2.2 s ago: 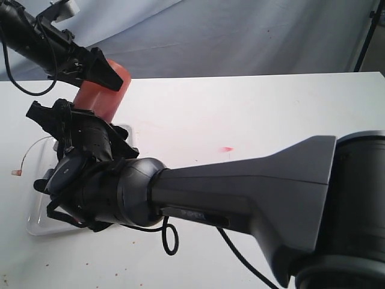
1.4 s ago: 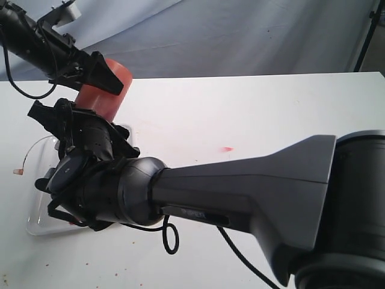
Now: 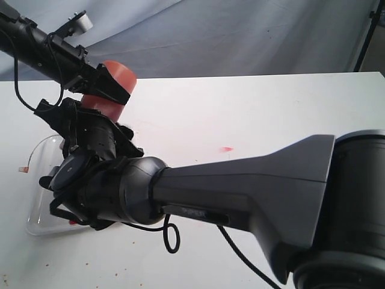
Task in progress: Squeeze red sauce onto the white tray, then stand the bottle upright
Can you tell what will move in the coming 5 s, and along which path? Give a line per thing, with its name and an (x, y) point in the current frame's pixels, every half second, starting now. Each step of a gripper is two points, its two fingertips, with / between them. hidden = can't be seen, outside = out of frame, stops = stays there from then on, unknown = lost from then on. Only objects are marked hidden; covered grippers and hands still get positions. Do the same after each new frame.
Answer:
red sauce squeeze bottle: (97, 109) (98, 107) (94, 110) (90, 114) (98, 120) (98, 121) (94, 106) (92, 101) stops
robot's left gripper: (113, 99)/(128, 102) (115, 97)/(129, 101) (114, 98)/(127, 103) (109, 102)/(122, 108) (108, 103)/(121, 110) (109, 102)/(122, 110) (110, 100)/(123, 107) (98, 76)/(109, 88) stops
robot's right gripper: (107, 120)/(70, 101) (108, 118)/(72, 99) (109, 120)/(72, 93) (101, 130)/(68, 102) (93, 127)/(63, 100) (73, 130)/(69, 92) (71, 124)/(90, 89) (66, 113)/(100, 99) (65, 111)/(100, 98) (59, 128)/(107, 105) (59, 113)/(109, 96)

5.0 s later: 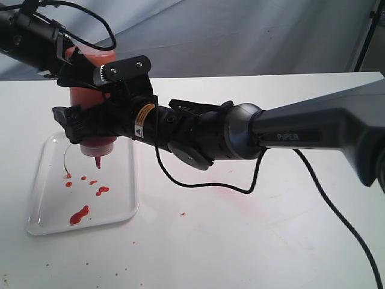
red sauce squeeze bottle: (93, 101) (93, 102) (94, 102) (110, 98) (125, 100) (136, 115) (137, 118) (134, 104) (131, 77) (170, 92) (194, 113)
robot's left gripper: (99, 74)/(111, 86) (100, 75)/(111, 86) (84, 52)/(106, 65) (62, 36)/(92, 49) (20, 20)/(57, 37) outside/(29, 54) outside/(20, 44) outside/(20, 44) outside/(20, 44) outside/(21, 43) outside/(22, 45)
robot's right gripper: (59, 113)/(109, 96) (68, 108)/(103, 99) (63, 104)/(98, 100) (73, 103)/(105, 105) (101, 86)/(128, 100) (114, 99)/(129, 119) (124, 93)/(125, 121) (125, 79)/(112, 111) (134, 50)/(113, 83) (174, 63)/(151, 98) (190, 79)/(171, 120)

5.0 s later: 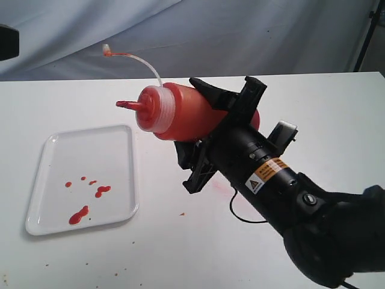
red sauce squeeze bottle: (194, 113) (218, 111) (229, 110) (229, 108) (223, 103) (215, 97) stops
robot's left gripper: outside/(22, 45) outside/(25, 53) outside/(38, 74) (7, 98)/(59, 105) (75, 176)/(119, 169) (66, 193)/(111, 186) (98, 173)/(99, 173) (132, 168)/(132, 168) (140, 155)/(163, 186) (155, 154)/(167, 192) (156, 121)/(168, 159)
robot's right gripper: (190, 79)/(171, 120) (218, 71)/(200, 114) (219, 70)/(201, 113) (220, 70)/(201, 113) (207, 56)/(188, 101) stops

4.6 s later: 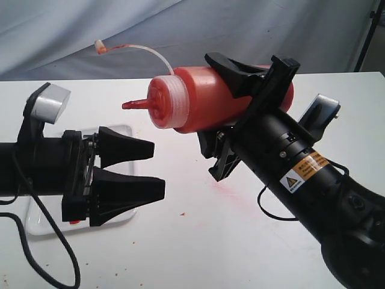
red sauce squeeze bottle: (217, 98) (217, 98) (219, 97) (219, 98) (219, 98) (220, 97) (220, 98) (220, 94) (219, 90) (218, 89) (205, 93)
robot's left gripper: (156, 151)/(168, 188) (154, 114)/(166, 155) (150, 95)/(163, 142) (175, 75)/(196, 133) (173, 83)/(189, 118) (174, 82)/(190, 118) (173, 82)/(189, 119) (172, 74)/(186, 110) (172, 68)/(186, 104) stops
robot's right gripper: (206, 56)/(190, 101) (206, 56)/(190, 101) (206, 56)/(190, 101) (209, 55)/(193, 99) (207, 55)/(192, 100) (207, 54)/(191, 99) (207, 54)/(192, 99) (207, 51)/(191, 96) (205, 47)/(187, 95) (196, 49)/(180, 100) (192, 50)/(181, 99)

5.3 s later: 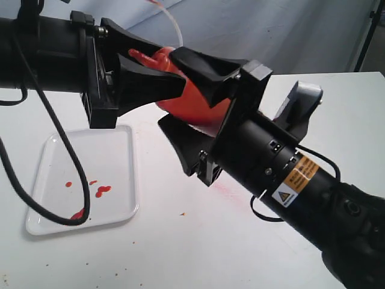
red sauce squeeze bottle: (194, 96) (170, 109) (171, 127) (199, 146) (237, 153) (245, 167) (250, 174) (251, 176) (251, 178) stops
robot's left gripper: (165, 59)/(181, 87) (160, 58)/(177, 86) (160, 67)/(176, 95) (193, 98)/(207, 123) (242, 100)/(260, 126) (244, 122)/(262, 144) (247, 128)/(265, 149) (248, 130)/(274, 160) (179, 57)/(217, 86) (33, 10)/(61, 24) outside
robot's right gripper: (171, 55)/(163, 114) (144, 69)/(146, 125) (179, 90)/(182, 112) (271, 113)/(272, 112) (322, 109)/(322, 109) (324, 132)/(324, 132) (324, 131)/(325, 131) (324, 131)/(325, 131) (327, 126)/(327, 126) (359, 92)/(359, 92) (366, 95)/(366, 95)

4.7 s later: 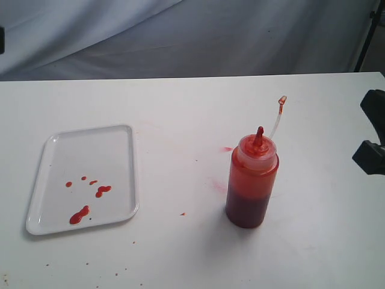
robot's left gripper: (6, 38)/(15, 43) (22, 113)/(22, 113) (31, 139)/(31, 139) outside outside outside outside outside outside stops

